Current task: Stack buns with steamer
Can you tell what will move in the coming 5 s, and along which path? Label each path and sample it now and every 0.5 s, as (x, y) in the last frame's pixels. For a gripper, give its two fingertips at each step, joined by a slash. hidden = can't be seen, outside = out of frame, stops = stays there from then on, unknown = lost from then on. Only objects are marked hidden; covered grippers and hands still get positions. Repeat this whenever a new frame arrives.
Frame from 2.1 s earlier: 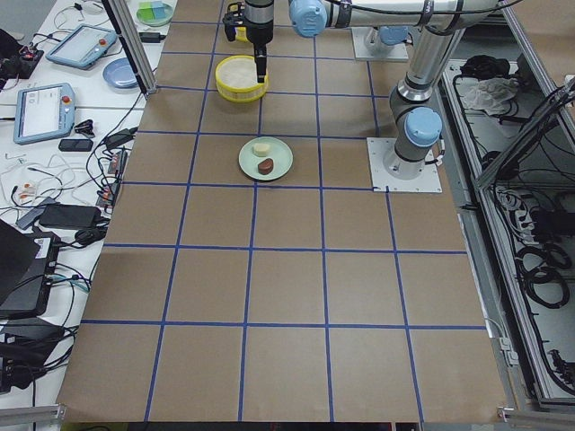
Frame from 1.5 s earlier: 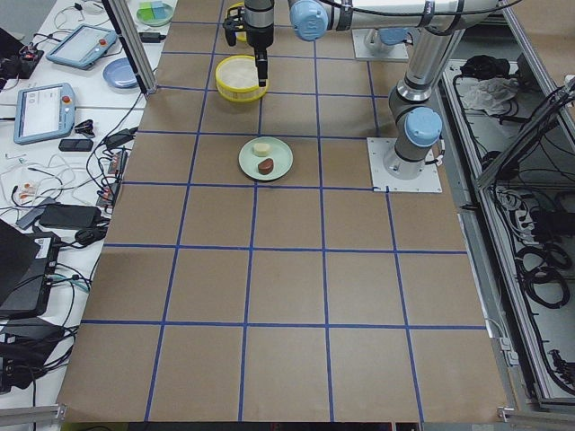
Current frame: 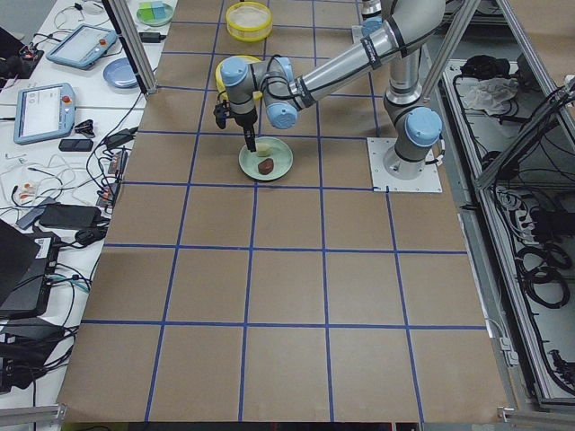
pale cream bun: (261, 148) (261, 148) (252, 130) (241, 110) (230, 89) (233, 80) (234, 77) (234, 78) (234, 78) hidden hidden
yellow steamer tier: (249, 22) (249, 22) (249, 19) (248, 17) (248, 14) (247, 12) (247, 11) (246, 11) (245, 20) (243, 38) (241, 49)
robot's left gripper: (254, 152)/(252, 133) (258, 156)/(257, 139) (259, 155)/(259, 148) (243, 137)/(242, 135) (224, 95)/(224, 94) (229, 78)/(229, 76) (238, 81)/(234, 71) (240, 82)/(232, 63) (236, 90)/(229, 71) (241, 129)/(238, 111) (263, 156)/(253, 140)
robot's right gripper: (243, 3)/outside (247, 8)/(247, 2) (247, 12)/(247, 9) (247, 9)/(247, 9) (248, 3)/(248, 2) (250, 1)/(250, 0) outside outside (249, 4)/(249, 3) (249, 28)/(249, 27) (247, 46)/(248, 45)

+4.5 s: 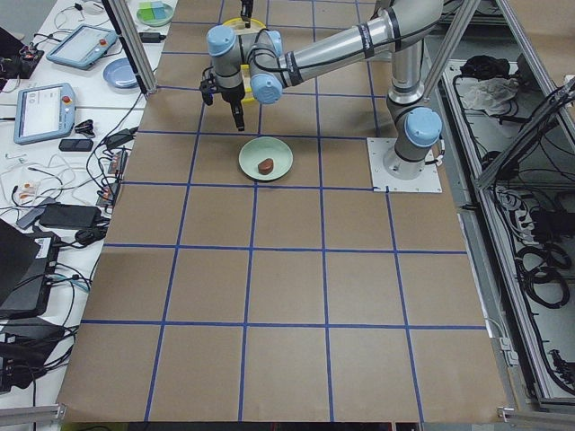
brown bun: (266, 166) (266, 166) (266, 166) (265, 167) (262, 165) (255, 160) (246, 137) (236, 107) (230, 85) (229, 77) (229, 71)
yellow steamer tier: (243, 38) (241, 48) (239, 59) (238, 63) stops
robot's left gripper: (241, 127)/(237, 109) (262, 156)/(253, 139) (271, 165)/(259, 151) (272, 171)/(260, 157) (268, 172)/(264, 167) (258, 165)/(255, 162) (245, 144)/(243, 142) (237, 111)/(236, 109) (230, 87)/(228, 84) (233, 64)/(232, 62) (239, 59)/(234, 52)
robot's right gripper: (249, 27)/(249, 26) (247, 45)/(248, 44) (246, 48)/(246, 47) (245, 50)/(246, 49) (245, 51)/(245, 50) (246, 53)/(247, 52) (248, 53)/(248, 52) (247, 52)/(248, 51) (245, 42)/(248, 34) (258, 10)/outside outside

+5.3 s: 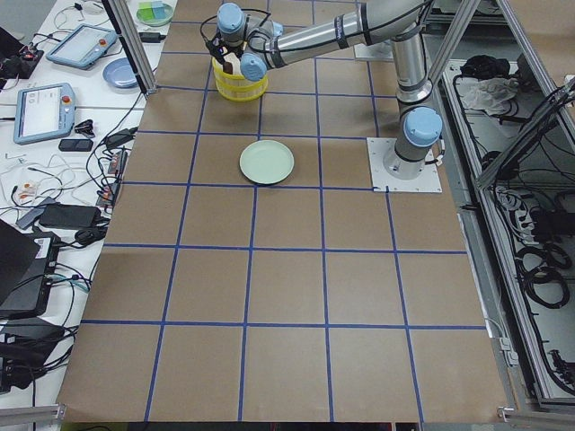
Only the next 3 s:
robot's left gripper: (242, 61)/(230, 47) (239, 61)/(227, 41) (236, 75)/(230, 53) (248, 88)/(245, 69) (259, 92)/(255, 74) (262, 92)/(258, 75) (263, 94)/(259, 76)

